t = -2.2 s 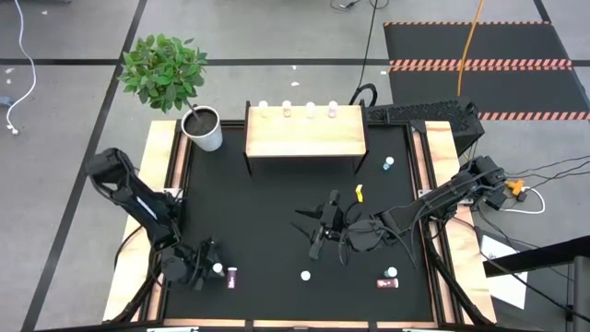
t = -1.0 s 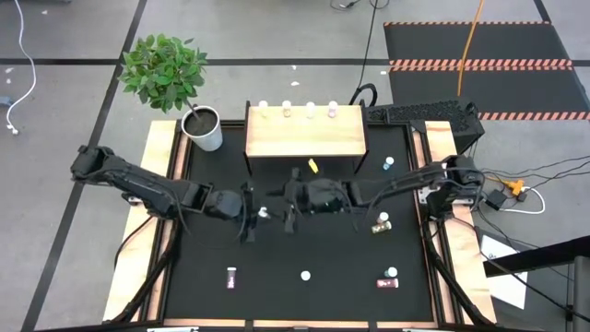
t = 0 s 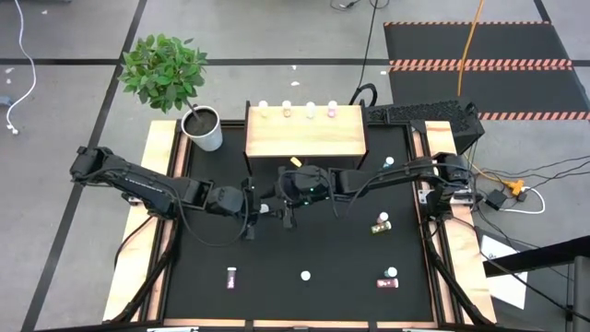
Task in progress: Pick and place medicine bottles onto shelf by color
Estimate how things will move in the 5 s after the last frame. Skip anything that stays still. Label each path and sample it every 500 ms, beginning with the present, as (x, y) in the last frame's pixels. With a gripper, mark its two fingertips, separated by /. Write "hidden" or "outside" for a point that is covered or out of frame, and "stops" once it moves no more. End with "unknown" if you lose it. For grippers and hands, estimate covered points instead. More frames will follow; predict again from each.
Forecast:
yellow medicine bottle with white cap: (265, 211) (264, 211) (264, 211) (264, 203) (265, 170) (267, 137) (266, 118) stops
left gripper: (266, 217)/(267, 208) (266, 217)/(267, 208) (266, 217)/(267, 207) (264, 218)/(266, 202) (256, 213)/(260, 199) (247, 208)/(254, 196) (240, 201)/(249, 189) (234, 188)/(243, 177) (234, 186)/(243, 175) stops
right gripper: (259, 215)/(259, 198) (258, 216)/(260, 200) (259, 215)/(260, 202) (259, 207)/(260, 198) (260, 174)/(262, 164) (261, 142)/(263, 131) (259, 122)/(262, 112) (255, 124)/(259, 114) (257, 123)/(261, 114) (259, 123)/(264, 114) (261, 122)/(266, 109)

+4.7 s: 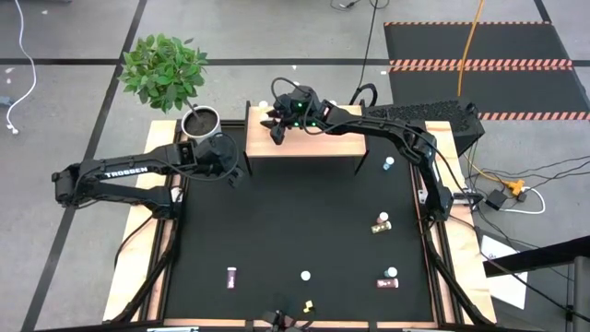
left gripper: (233, 183)/(242, 172) (233, 183)/(242, 171) (231, 183)/(241, 171) (229, 224)/(234, 204) (223, 273)/(241, 255) (244, 258)/(254, 239) (266, 243)/(268, 223) (282, 234)/(279, 212) (277, 244)/(277, 221) (278, 234)/(279, 212) (290, 218)/(286, 197)
right gripper: (260, 123)/(265, 113) (265, 118)/(270, 105) (276, 110)/(281, 93) (309, 142)/(313, 126) (333, 160)/(335, 147) (349, 183)/(350, 168) (364, 205)/(366, 190) (377, 223)/(378, 208) (378, 223)/(378, 211) stops

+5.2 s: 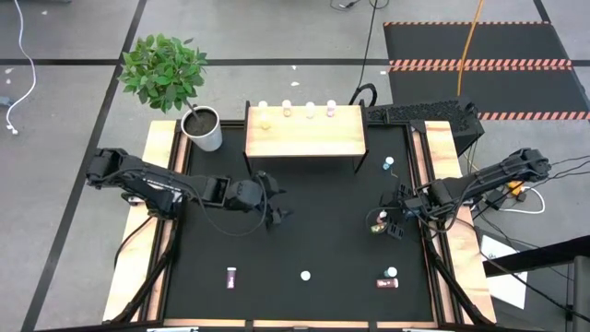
red medicine bottle with white cap: (382, 217) (373, 213) (341, 207) (335, 205) (328, 203) (328, 192) (332, 171) (326, 141) (310, 116) (311, 119) (311, 121)
left gripper: (292, 212)/(287, 192) (297, 207)/(293, 184) (320, 219)/(321, 197) (322, 216)/(322, 199) (325, 213)/(324, 200) (329, 202)/(328, 191) (334, 182)/(333, 172) (331, 149)/(326, 141) (318, 123)/(312, 116) (318, 126)/(312, 118) (317, 129)/(312, 120)
right gripper: (378, 221)/(378, 213) (372, 219)/(370, 209) (342, 211)/(338, 203) (335, 209)/(332, 201) (329, 207)/(326, 198) (331, 188)/(329, 175) (336, 160)/(334, 142) (319, 136)/(319, 117) (303, 102)/(304, 85) (304, 107)/(306, 91) (306, 112)/(308, 97)

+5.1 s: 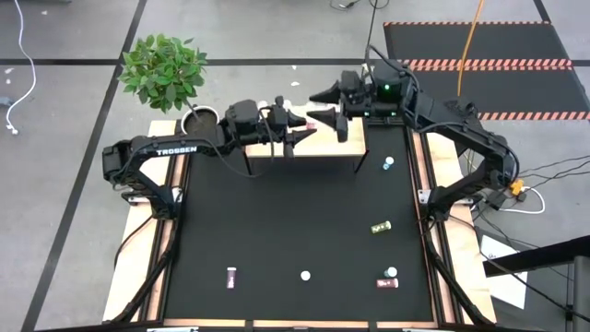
red medicine bottle with white cap: (312, 122) (316, 130) (321, 139) (321, 138) (321, 137) (308, 130) (294, 123) (284, 117) stops
left gripper: (317, 130)/(313, 121) (322, 138)/(317, 130) (326, 147)/(322, 138) (326, 147)/(322, 138) (326, 147)/(322, 137) (303, 133)/(295, 122) (280, 120)/(268, 106) (262, 108)/(247, 93) (265, 103)/(249, 90) (268, 99)/(251, 86) (268, 98)/(252, 86)
right gripper: (306, 113)/(309, 98) (312, 127)/(314, 112) (318, 141)/(320, 125) (317, 141)/(318, 127) (315, 141)/(316, 128) (302, 132)/(305, 121) (290, 123)/(293, 113) (280, 117)/(284, 107) (281, 119)/(285, 109) stops

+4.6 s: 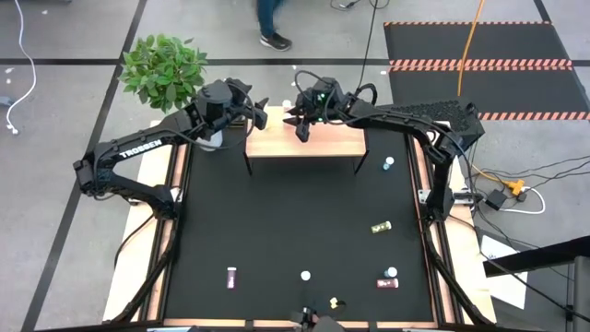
left gripper: (268, 98)/(252, 86) (268, 98)/(252, 86) (268, 98)/(252, 86) (268, 98)/(252, 86) (274, 100)/(259, 89) (280, 103)/(266, 93) (288, 128)/(275, 116) (298, 167)/(286, 154) (306, 203)/(306, 181) (308, 239)/(308, 217) (310, 247)/(309, 225)
right gripper: (282, 121)/(286, 112) (283, 121)/(286, 112) (283, 120)/(286, 111) (283, 115)/(288, 104) (309, 119)/(314, 108) (335, 122)/(340, 111) (349, 155)/(354, 143) (356, 206)/(359, 194) (376, 255)/(375, 237) (389, 277)/(384, 262) (388, 277)/(385, 265)

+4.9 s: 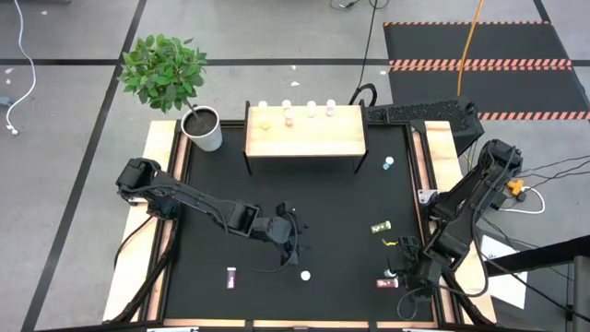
blue medicine bottle with white cap: (390, 273) (382, 262) (373, 251) (365, 241) (333, 169) (310, 124) (313, 116) stops
left gripper: (310, 248)/(309, 227) (310, 241)/(310, 219) (311, 234)/(311, 212) (312, 227)/(313, 205) (300, 192)/(302, 176) (289, 163)/(287, 153) (286, 143)/(277, 135) stops
right gripper: (389, 279)/(386, 267) (382, 268)/(379, 257) (374, 257)/(371, 247) (367, 245)/(363, 236) (335, 173)/(331, 165) (313, 128)/(308, 120) (314, 120)/(309, 113) stops

